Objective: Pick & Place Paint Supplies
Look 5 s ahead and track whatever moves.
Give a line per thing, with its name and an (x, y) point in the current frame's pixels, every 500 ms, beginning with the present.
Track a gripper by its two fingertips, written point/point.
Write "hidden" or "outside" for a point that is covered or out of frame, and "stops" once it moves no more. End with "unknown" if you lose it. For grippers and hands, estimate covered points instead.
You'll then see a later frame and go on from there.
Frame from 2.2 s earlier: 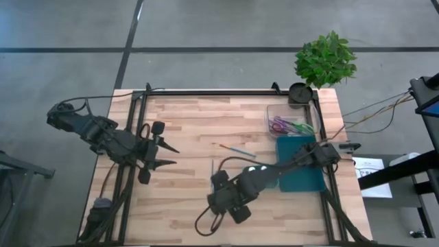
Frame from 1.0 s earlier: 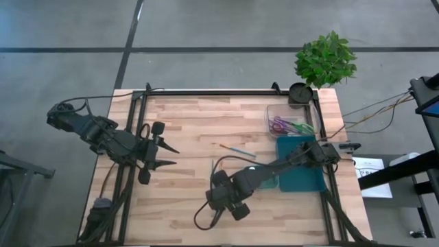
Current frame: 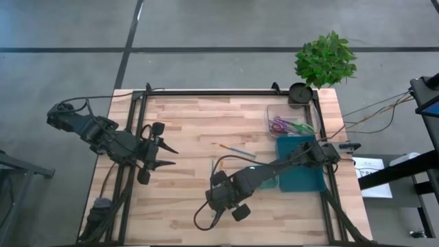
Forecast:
robot's right gripper: (225, 201)/(224, 198) (226, 204)/(221, 196) (228, 203)/(222, 193) (229, 200)/(223, 191) (228, 198)/(225, 193) (237, 196)/(235, 191) (263, 196)/(263, 190) (267, 182)/(269, 178) stops

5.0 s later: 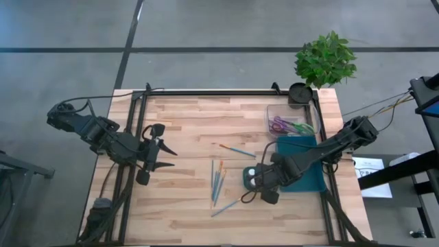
robot's left gripper: (178, 155)/(175, 164) (178, 155)/(175, 164) (178, 155)/(175, 164) (181, 161)/(179, 170) (200, 160)/(200, 168) (201, 142)/(205, 149) (202, 138)/(206, 144) (206, 144)/(211, 149) (210, 152)/(214, 157) (215, 156)/(219, 161) (216, 160)/(220, 165)
robot's right gripper: (266, 183)/(267, 179) (265, 184)/(267, 178) (264, 188)/(267, 179) (263, 200)/(265, 188) (271, 199)/(275, 188) stops

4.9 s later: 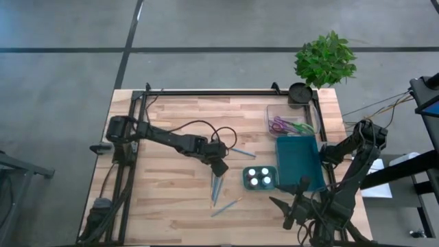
blue paintbrush: (217, 180) (217, 180) (217, 180) (217, 180) (215, 178) (219, 174) (233, 172) (244, 177) (250, 182) (251, 187) (252, 192)
thin blue paintbrush: (212, 178) (212, 178) (212, 178) (212, 178) (198, 166) (190, 158) hidden hidden hidden hidden (189, 158)
blue paintbrush: (214, 189) (214, 189) (214, 189) (214, 187) hidden hidden hidden hidden (205, 157) stops
robot's left gripper: (216, 159)/(220, 164) (219, 162)/(223, 167) (220, 165)/(224, 170) (223, 166)/(224, 168) (226, 167)/(227, 167) (231, 165)/(231, 165) (241, 166)/(241, 166) (247, 175)/(247, 175) (245, 183)/(245, 183) (243, 188)/(243, 188) (241, 191)/(241, 191)
robot's right gripper: (269, 197)/(273, 186) (269, 197)/(273, 186) (269, 197)/(273, 186) (269, 197)/(273, 186) (269, 197)/(273, 186) (269, 198)/(273, 187) (270, 196)/(274, 184) (262, 193)/(267, 182) (243, 193)/(247, 180) (239, 194)/(242, 182) (240, 189)/(240, 188)

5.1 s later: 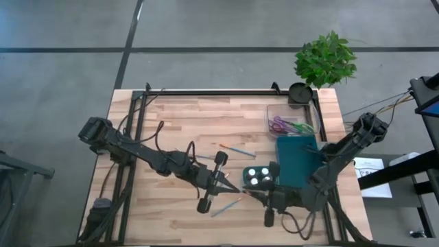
blue paintbrush: (252, 193) (275, 163) (289, 157) (293, 161) (294, 162) (295, 160) (298, 157) stops
robot's left gripper: (240, 193)/(239, 194) (213, 196)/(209, 204) (208, 198)/(204, 206) (207, 193)/(204, 201) (204, 188)/(201, 196) (192, 166)/(192, 174) (177, 151)/(177, 158) (176, 149)/(175, 153) (179, 148)/(179, 151) (180, 148)/(179, 152) (180, 151)/(180, 155)
robot's right gripper: (242, 189)/(242, 188) (265, 162)/(266, 162) (281, 148)/(282, 148) (292, 158)/(292, 157) (291, 160)/(294, 155) (281, 167)/(286, 159) (274, 180)/(277, 170) (273, 182)/(276, 171) (272, 183)/(275, 172) stops

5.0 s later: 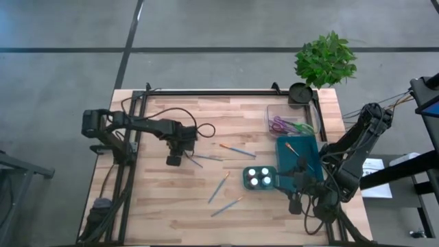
thin blue paintbrush: (189, 158) (191, 158) (199, 162) (218, 173) (236, 184) (237, 185) (241, 191) (254, 191) (267, 183) hidden hidden
blue paintbrush: (205, 157) (211, 133) (215, 117) stops
robot's left gripper: (180, 151)/(180, 155) (180, 154)/(180, 155) (188, 160)/(188, 160) (215, 174)/(215, 174) (232, 180)/(232, 180) (232, 182)/(232, 182) (232, 183)/(232, 183) (228, 167)/(225, 176) (221, 165)/(217, 175) stops
robot's right gripper: (272, 185)/(274, 174) (272, 186)/(275, 175) (272, 187)/(274, 176) (264, 197)/(265, 185) (255, 197)/(259, 185) (238, 196)/(239, 184) (239, 195)/(239, 195) (243, 199)/(243, 199) (269, 178)/(269, 178) (286, 172)/(286, 172) (295, 165)/(295, 164)

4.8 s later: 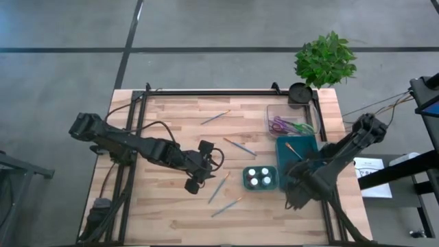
blue paintbrush: (219, 187) (219, 187) (219, 187) (219, 187) (219, 187) (219, 187) (219, 186) (218, 183) (212, 178) hidden (205, 160)
robot's left gripper: (219, 166)/(215, 176) (218, 166)/(215, 176) (218, 166)/(214, 176) (215, 174)/(213, 185) (220, 178)/(221, 187) (220, 181)/(221, 187) (217, 182)/(218, 187) (217, 185)/(217, 185) (214, 184)/(214, 184) (214, 164)/(215, 168) (217, 142)/(220, 149)
robot's right gripper: (294, 165)/(294, 165) (296, 163)/(296, 163) (295, 165)/(297, 162) (291, 171)/(295, 164) (287, 178)/(291, 170) (287, 177)/(290, 169) (285, 181)/(288, 173) (284, 185)/(286, 176) (281, 189)/(282, 180) (281, 190)/(282, 181) (282, 194)/(283, 184)

